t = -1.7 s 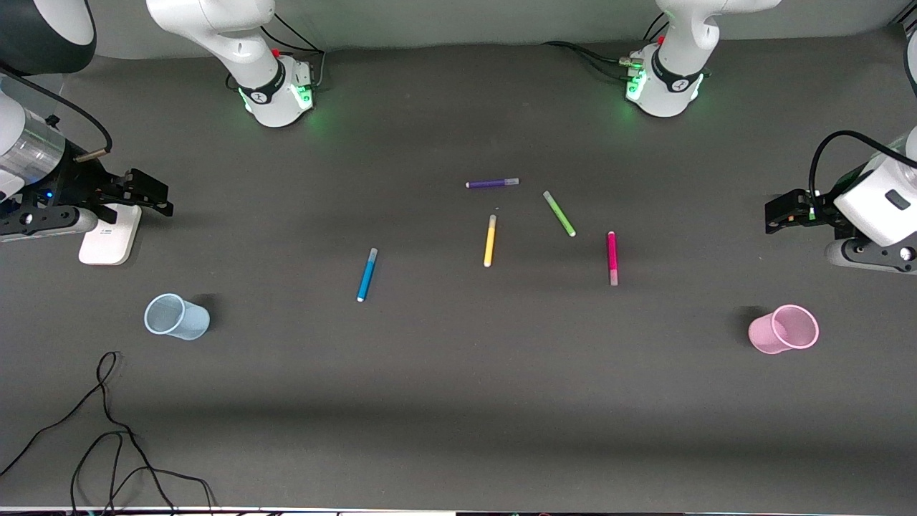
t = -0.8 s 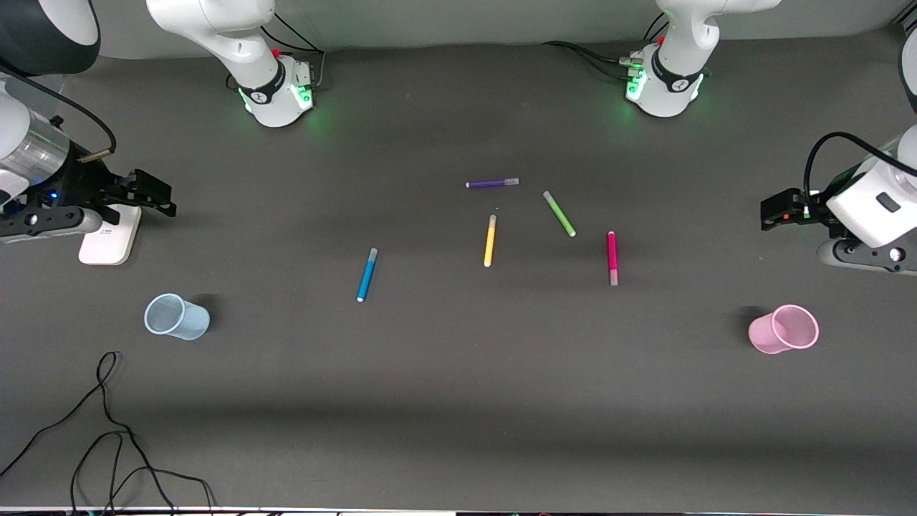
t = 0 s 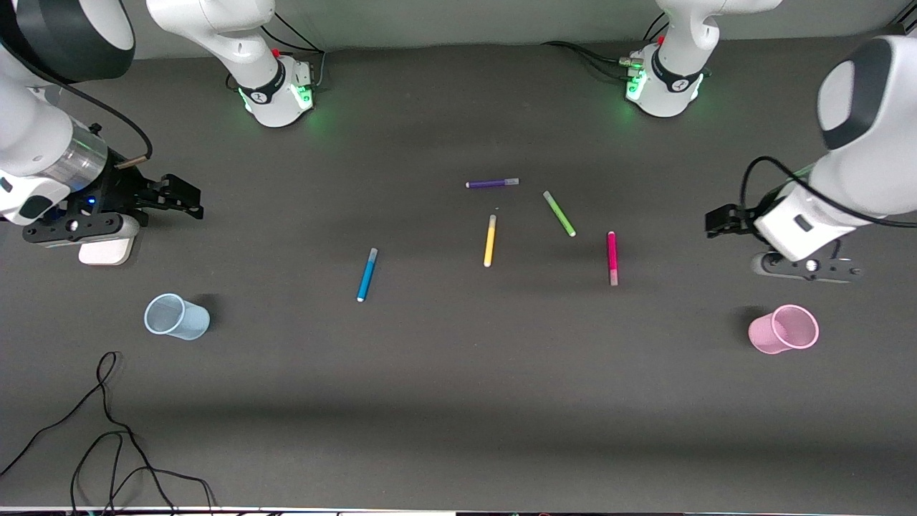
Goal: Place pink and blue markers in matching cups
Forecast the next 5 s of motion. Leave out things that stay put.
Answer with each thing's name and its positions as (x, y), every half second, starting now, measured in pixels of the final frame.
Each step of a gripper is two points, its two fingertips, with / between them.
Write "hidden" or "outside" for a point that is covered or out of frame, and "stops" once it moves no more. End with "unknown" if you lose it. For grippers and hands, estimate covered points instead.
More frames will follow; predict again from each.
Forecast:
blue marker: (367, 275) (367, 275) (367, 275) (367, 275) (367, 275) (367, 275) (367, 275) (367, 275) (366, 276) (360, 282) (301, 297)
pink marker: (612, 258) (612, 258) (612, 258) hidden hidden hidden hidden (635, 255) hidden hidden hidden
robot's left gripper: (711, 233)/(764, 238) (625, 235)/(668, 234) (607, 244)/(645, 242) (588, 252)/(621, 251) (589, 252)/(621, 252) (594, 256)/(622, 257) (605, 258)/(611, 258) (617, 259)/(624, 259) (703, 259)/(711, 260) (812, 278)/(822, 282) (838, 311)/(845, 318)
robot's right gripper: (150, 221)/(201, 215) (211, 234)/(259, 234) (296, 257)/(339, 262) (332, 269)/(370, 275) (342, 259)/(377, 264) (349, 272)/(382, 276) (358, 274)/(380, 277) (356, 277)/(375, 280) (361, 281)/(368, 282) (359, 286)/(366, 287) (297, 303)/(305, 304)

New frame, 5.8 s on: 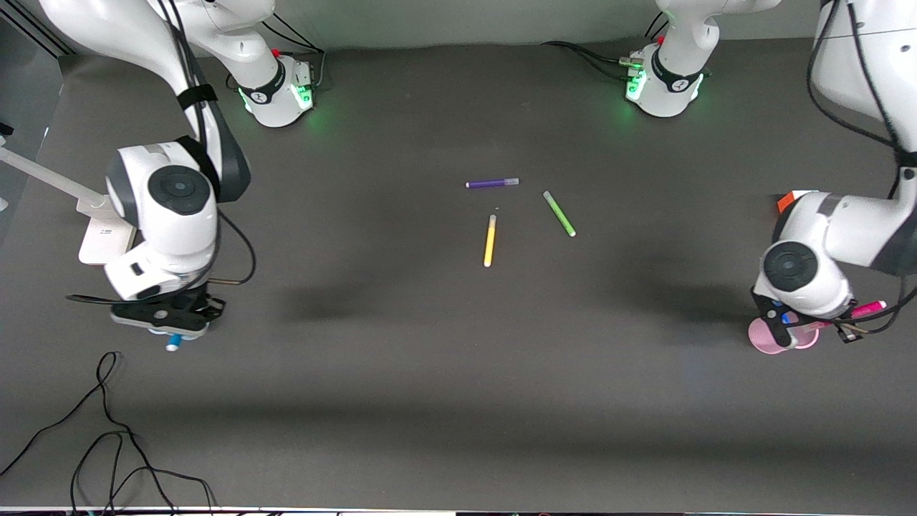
blue marker: (179, 325) (119, 331) (126, 330) (133, 330) (149, 325) (156, 324) (165, 318) (168, 318) hidden hidden (168, 318)
pink marker: (858, 312) (842, 317) (819, 326) (797, 335) stops
robot's left gripper: (842, 312)/(847, 319) (831, 315)/(835, 323) (820, 313)/(832, 329) (831, 301)/(865, 339) (851, 265)/(910, 299) (845, 245)/(914, 278) (815, 238)/(882, 261) (791, 223)/(857, 236) (784, 222)/(849, 232) (786, 215)/(850, 225) (781, 208)/(845, 219)
robot's right gripper: (177, 326)/(186, 328) (114, 332)/(124, 334) (122, 341)/(130, 345) (125, 332)/(132, 337) (140, 328)/(146, 333) (146, 328)/(152, 333) (135, 322)/(160, 343) (127, 322)/(166, 346) (126, 321)/(175, 337) (139, 289)/(190, 297) (128, 255)/(178, 257)

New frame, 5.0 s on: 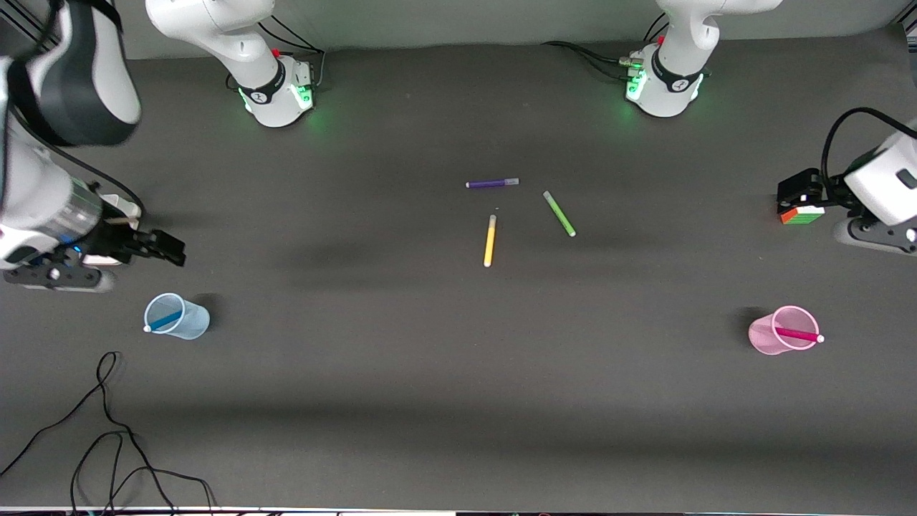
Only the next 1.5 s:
robot's right gripper: (131, 257)/(180, 260) (91, 219)/(144, 218) (102, 224)/(153, 221) (104, 222)/(155, 219)

